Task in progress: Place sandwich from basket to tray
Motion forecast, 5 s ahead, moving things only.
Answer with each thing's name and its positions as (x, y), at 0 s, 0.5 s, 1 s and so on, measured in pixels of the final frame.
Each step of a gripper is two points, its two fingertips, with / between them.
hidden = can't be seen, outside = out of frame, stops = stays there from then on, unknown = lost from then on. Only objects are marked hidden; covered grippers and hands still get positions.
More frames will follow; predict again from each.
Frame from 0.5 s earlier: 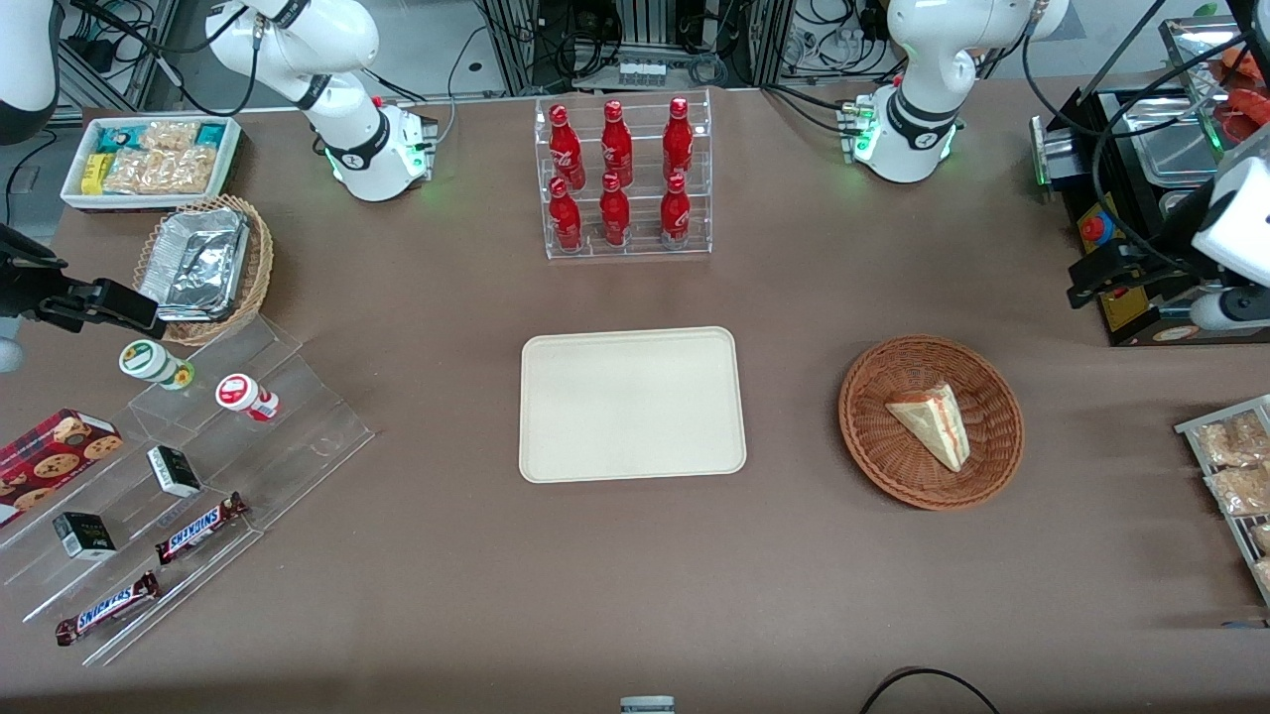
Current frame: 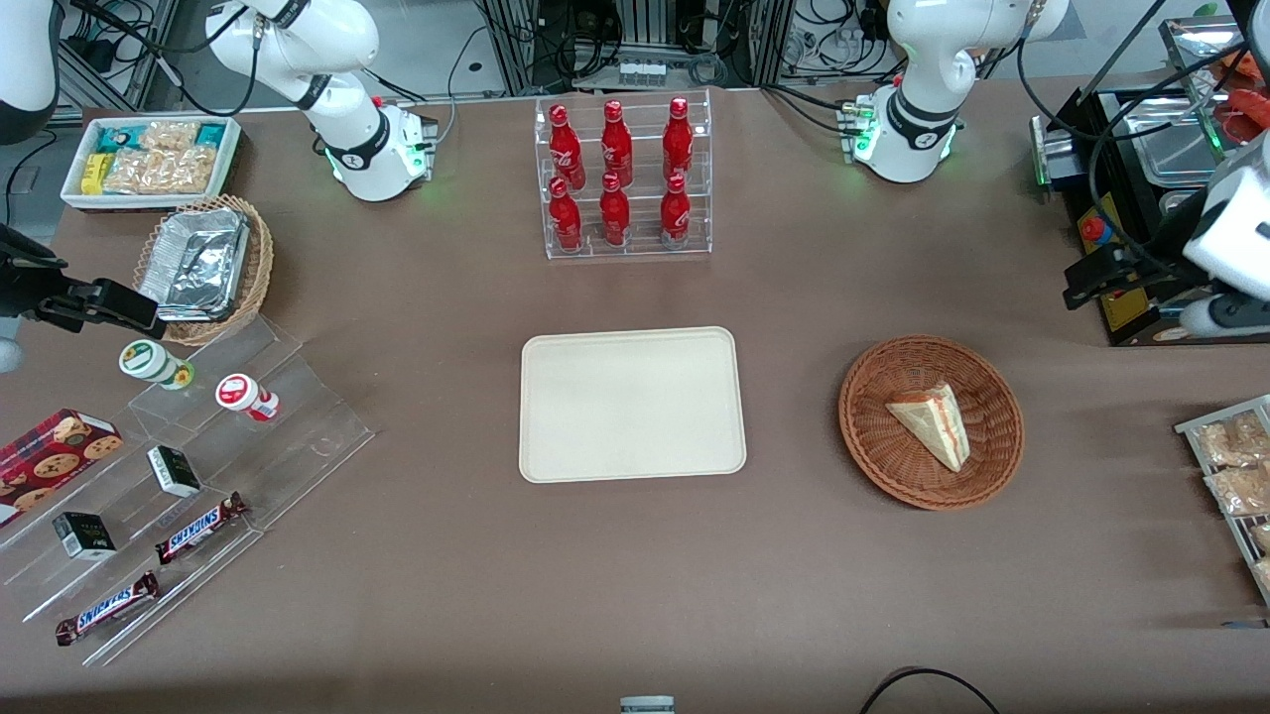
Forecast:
triangular sandwich: (935, 422) (935, 422) (935, 422) (935, 422) (935, 422) (938, 422) (943, 421) (864, 419) (734, 416) (695, 412) (656, 408)
gripper: (1071, 301)/(1154, 294) (1014, 365)/(1084, 355) (974, 409)/(1024, 382) (928, 413)/(970, 384) (916, 417)/(957, 389) (919, 415)/(946, 397) (944, 409)/(958, 401) (875, 399)/(886, 395) (720, 384)/(731, 382) (656, 396)/(666, 395) (636, 393)/(645, 392)

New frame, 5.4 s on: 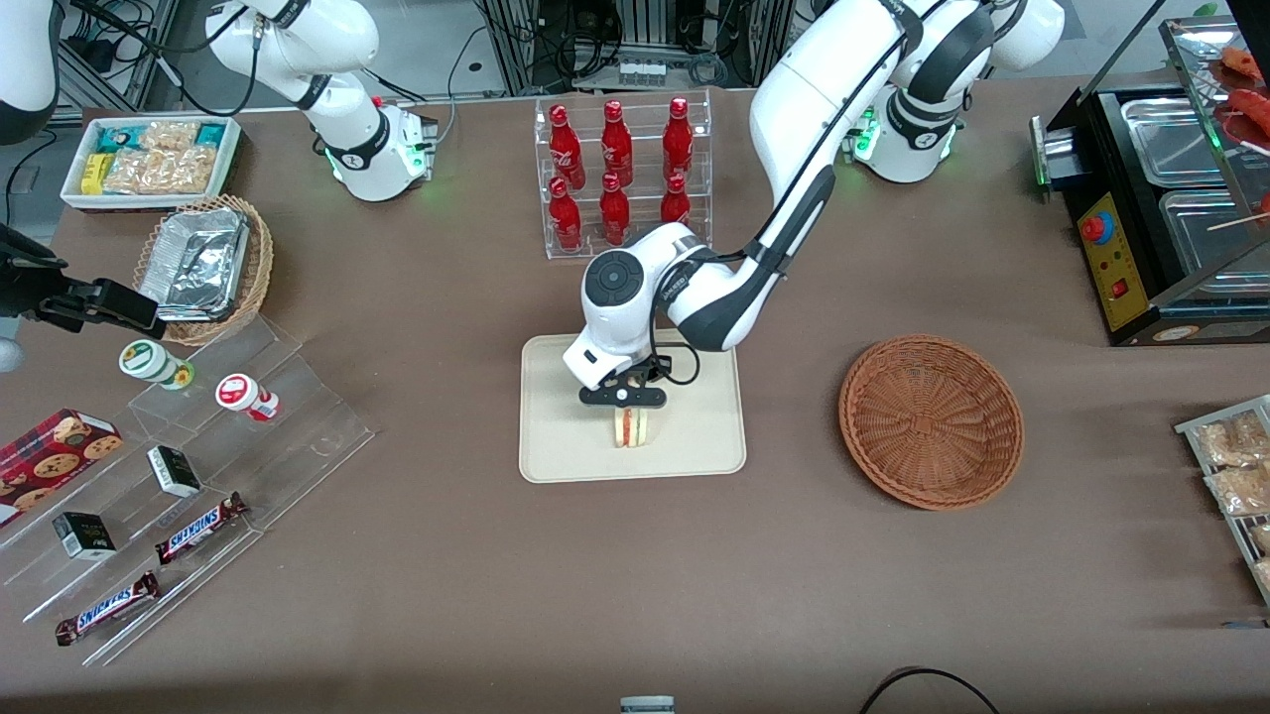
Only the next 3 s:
gripper: (627, 384)/(638, 385) (609, 392)/(649, 391) (646, 389)/(707, 380) (781, 381)/(851, 361) (899, 356)/(975, 342) (1009, 320)/(1089, 311) (1043, 293)/(1124, 281)

